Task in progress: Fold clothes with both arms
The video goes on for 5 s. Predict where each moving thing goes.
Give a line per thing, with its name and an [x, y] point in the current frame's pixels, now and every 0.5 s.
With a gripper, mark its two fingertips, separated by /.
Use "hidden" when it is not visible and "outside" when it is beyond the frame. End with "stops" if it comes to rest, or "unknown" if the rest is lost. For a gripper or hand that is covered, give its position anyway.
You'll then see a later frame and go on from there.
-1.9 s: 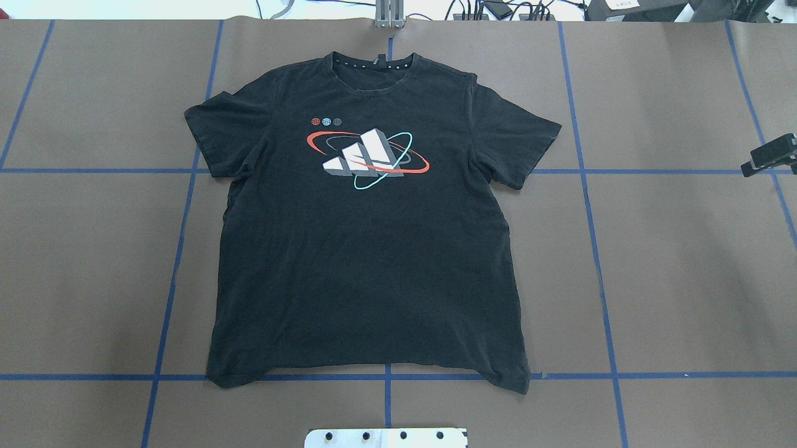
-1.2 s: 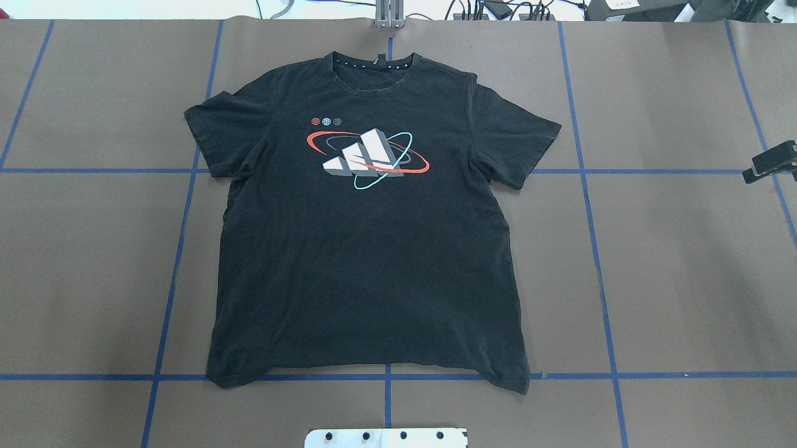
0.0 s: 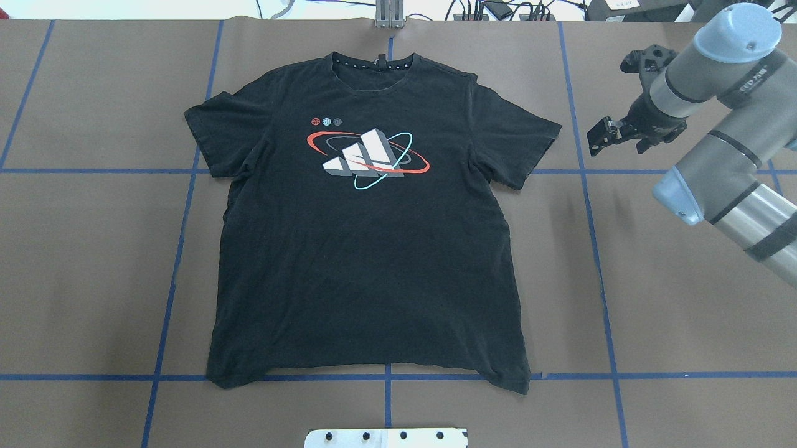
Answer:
robot's left gripper: outside outside outside outside outside outside outside outside outside outside/[14, 124] [108, 92]/[138, 104]
robot's right gripper: [593, 153]/[636, 151] [552, 123]/[587, 127] [544, 126]/[576, 130] [550, 128]/[567, 130] [558, 124]/[558, 124] [533, 106]/[533, 106] [454, 117]/[454, 117] [423, 120]/[423, 120] [414, 116]/[419, 118] [394, 111]/[429, 122] [441, 141]/[480, 154]

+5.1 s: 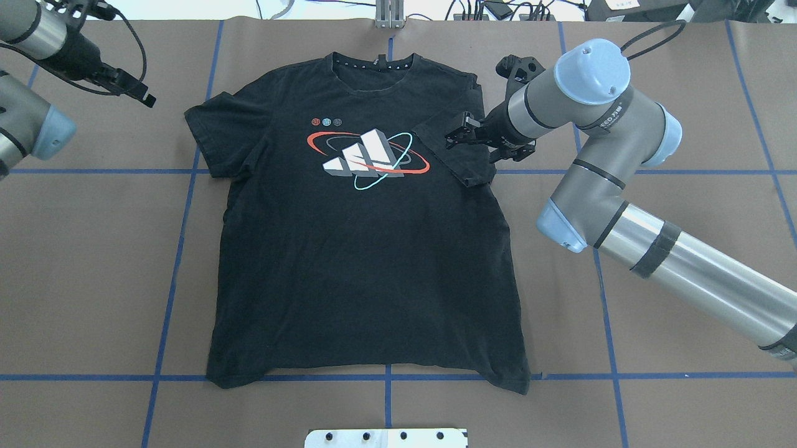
robot's left gripper: [122, 95]/[152, 106] [163, 121]/[190, 126] [169, 117]/[192, 119] [174, 113]/[194, 114] [179, 114]/[196, 115] [185, 115]/[193, 116] [200, 99]/[200, 99] [266, 86]/[266, 86] [304, 85]/[304, 85] [303, 83]/[325, 77] [268, 116]/[305, 103]
robot's right gripper: [447, 145]/[487, 158] [455, 149]/[495, 162] [460, 150]/[500, 163] [482, 157]/[521, 170] [485, 158]/[524, 171] [485, 159]/[524, 172] [487, 157]/[526, 170] [487, 158]/[526, 171] [489, 159]/[529, 172] [490, 159]/[529, 173] [481, 204]/[518, 226]

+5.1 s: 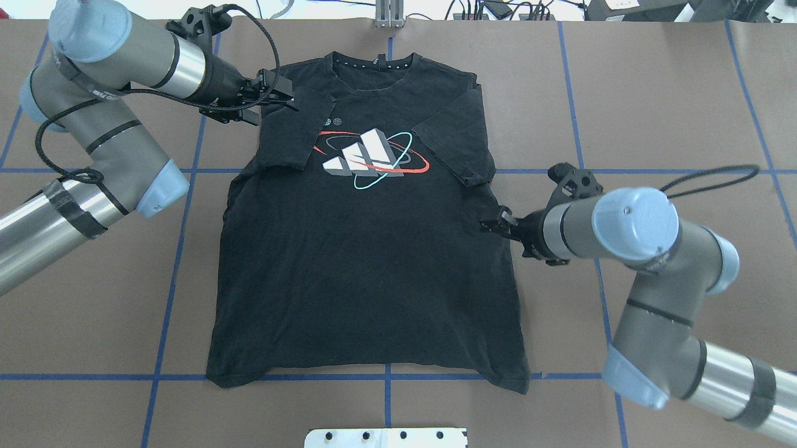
robot's left gripper: [261, 120]/[298, 107] [254, 124]/[292, 111] [254, 124]/[292, 112] [253, 125]/[291, 112] [250, 126]/[287, 113] [248, 127]/[286, 114] [248, 127]/[285, 114] [246, 128]/[283, 116] [245, 128]/[282, 115] [228, 136]/[265, 122] [193, 199]/[228, 178]
robot's right gripper: [484, 227]/[522, 250] [503, 314]/[540, 341] [503, 353]/[540, 378] [507, 364]/[542, 387] [511, 366]/[539, 385] [511, 372]/[540, 391] [511, 375]/[539, 393] [513, 377]/[534, 391] [524, 381]/[525, 382] [534, 381]/[535, 381] [549, 396]/[550, 396]

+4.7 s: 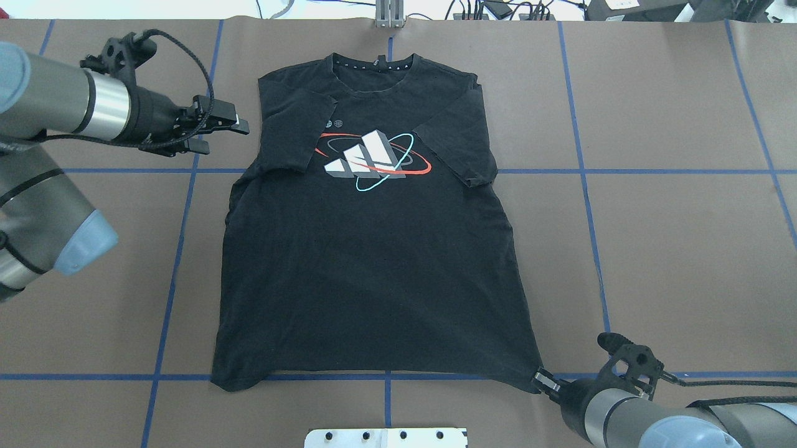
black printed T-shirt: [372, 227] [379, 237] [386, 248] [386, 248] [386, 248] [386, 248] [386, 248] [386, 248] [386, 248] [386, 248] [386, 260]
robot's left gripper: [212, 149]/[248, 131] [195, 249]/[231, 226] [205, 349]/[241, 331] [210, 379]/[245, 365] [218, 389]/[245, 378] [221, 390]/[241, 382] [215, 394]/[243, 384] [221, 398]/[240, 390] [222, 402]/[240, 395] [230, 397]/[230, 396] [219, 402]/[220, 402]
robot's right gripper: [542, 383]/[542, 384] [551, 408]/[552, 408] [557, 417]/[557, 417] stops

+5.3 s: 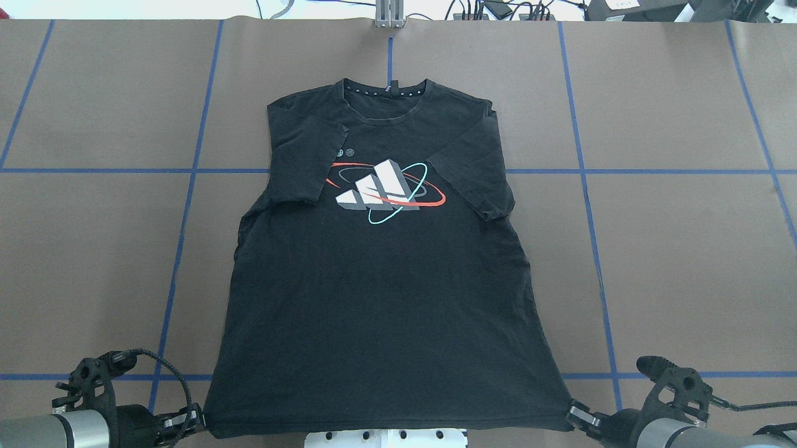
black printed T-shirt: [386, 268] [391, 282] [388, 260] [382, 225] [379, 202] [375, 194] [373, 189] stops
robot's left gripper: [212, 421]/[213, 421] [218, 446]/[219, 446] [220, 331]/[220, 331] [206, 242]/[207, 242] [231, 177]/[232, 177] [229, 152]/[230, 151] [230, 140]/[231, 139] [231, 137]/[232, 137] [215, 129]/[235, 115] [213, 116]/[233, 101] [215, 112]/[235, 97]
robot's right gripper: [574, 419]/[575, 420] [586, 428]/[586, 429] [577, 332]/[577, 332] [552, 222]/[553, 222] [542, 151]/[542, 152] [518, 125]/[518, 125] [513, 113]/[513, 113] [509, 112]/[509, 112] [490, 94]/[510, 108] [505, 155]/[533, 175] [501, 218]/[531, 239]

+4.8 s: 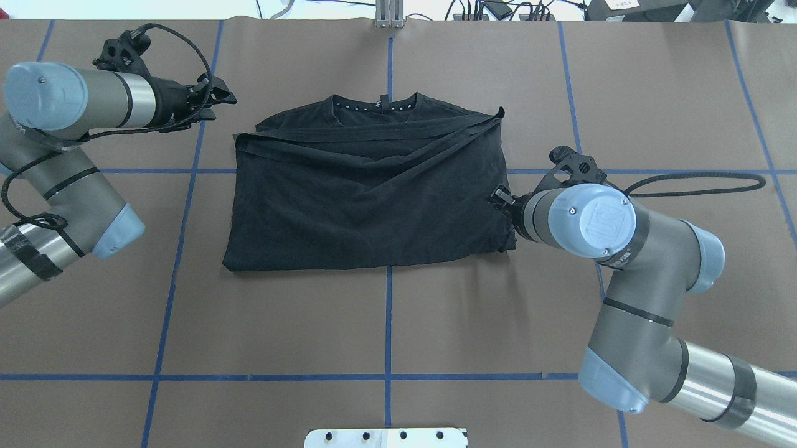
robot's left gripper: [215, 114]/[234, 99] [214, 110]/[233, 95] [208, 113]/[228, 97] [207, 112]/[226, 97] [205, 111]/[224, 96] [200, 115]/[219, 99] [202, 114]/[221, 98] [203, 118]/[222, 102] [200, 119]/[220, 102] stops
robot's right gripper: [499, 205]/[530, 227] [500, 231]/[529, 253] [498, 241]/[522, 261] [508, 250]/[511, 253] [514, 251]/[514, 251] [533, 256]/[533, 256] [542, 327]/[542, 328] [545, 322]/[552, 330] [514, 257]/[536, 286] [512, 232]/[538, 269] [510, 230]/[535, 264]

